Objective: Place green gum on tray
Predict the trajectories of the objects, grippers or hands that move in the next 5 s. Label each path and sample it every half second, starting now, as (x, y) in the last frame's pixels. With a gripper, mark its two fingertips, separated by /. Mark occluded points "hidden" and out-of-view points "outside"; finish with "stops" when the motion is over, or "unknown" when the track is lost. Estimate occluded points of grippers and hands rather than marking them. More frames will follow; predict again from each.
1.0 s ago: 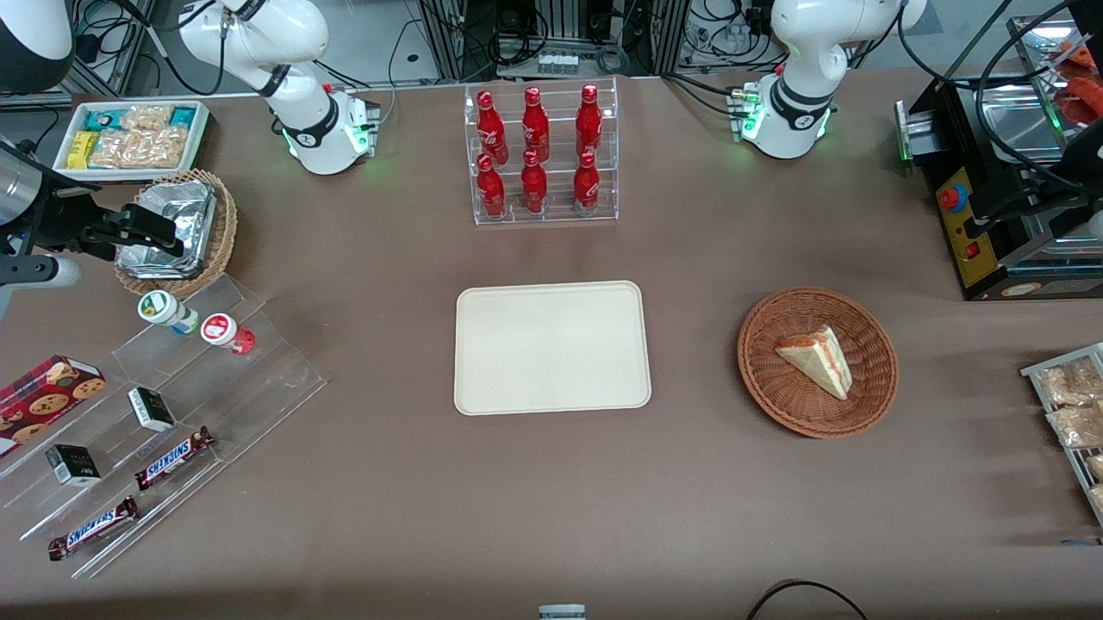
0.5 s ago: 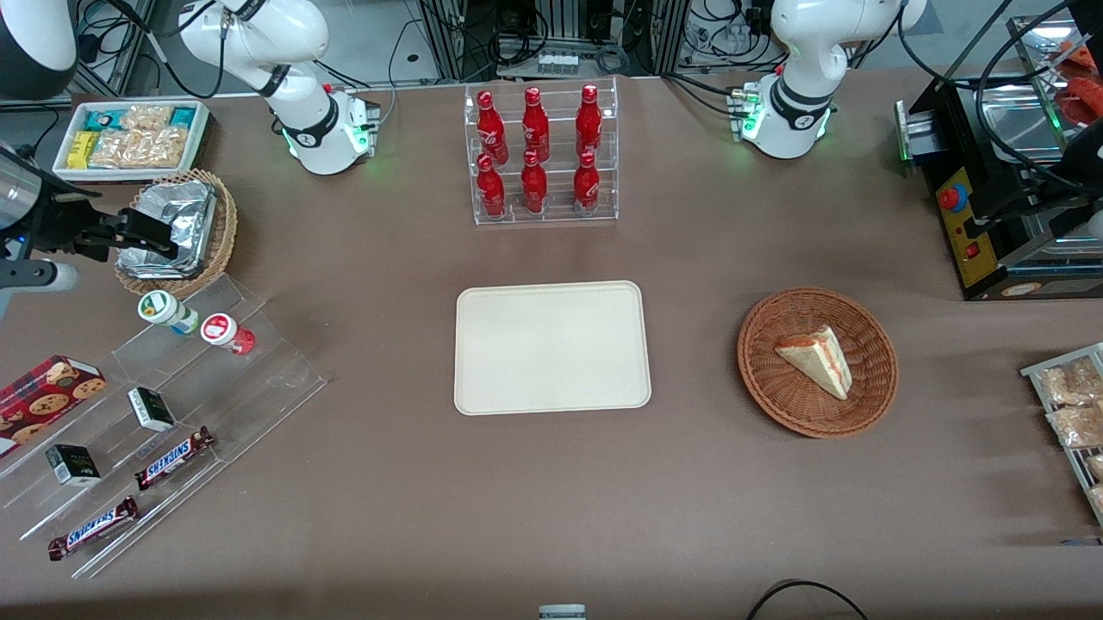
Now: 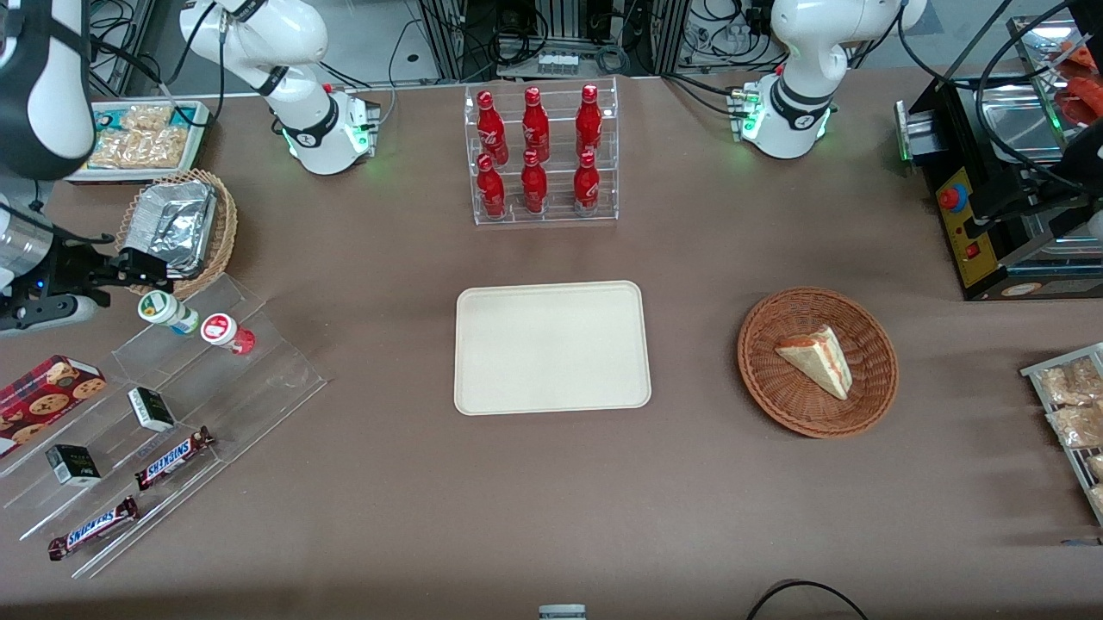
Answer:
green-lidded white gum bottle: (167, 312) (167, 312) (167, 312) (167, 312) (167, 312) (166, 312) (162, 313) (209, 300) (296, 293) (436, 293) (517, 308)
black gripper: (169, 284)/(165, 267) (177, 287)/(174, 267) (173, 285)/(171, 264) (177, 290)/(181, 271) (176, 308)/(185, 289) (173, 314)/(185, 297) (165, 316)/(177, 300) (209, 307)/(218, 288) (295, 301)/(306, 281) (437, 300)/(453, 281) (514, 314)/(536, 301)

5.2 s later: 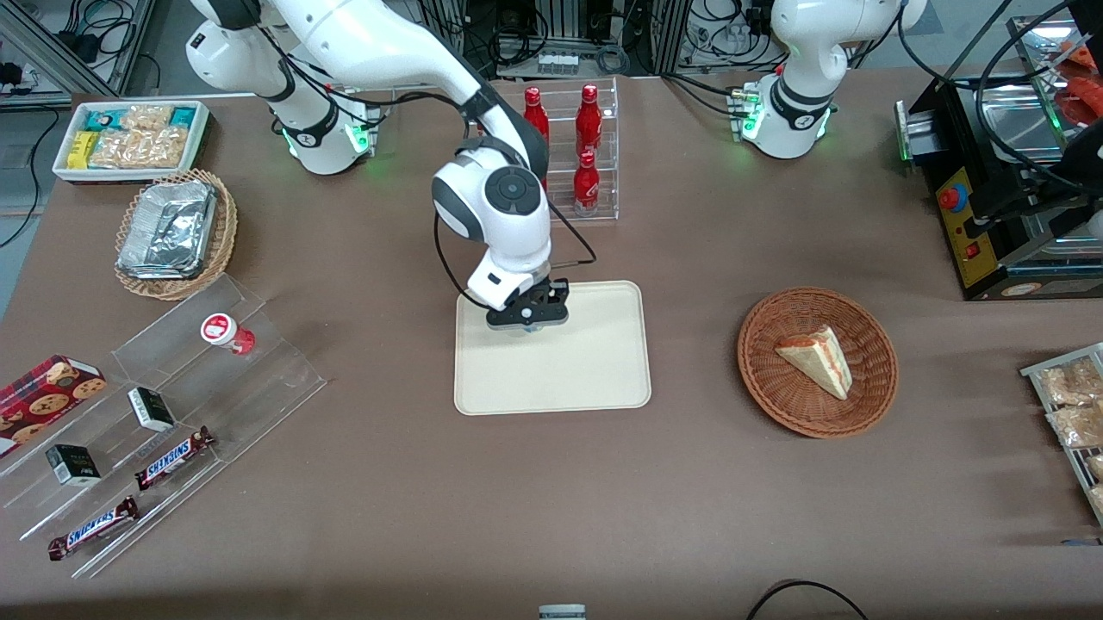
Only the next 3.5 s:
black gripper: (531, 322)/(555, 312) (537, 325)/(561, 316) (538, 328)/(564, 319) (536, 331)/(568, 320) (534, 333)/(567, 317) (500, 302)/(518, 278) (317, 261)/(320, 236) (199, 257)/(193, 236)

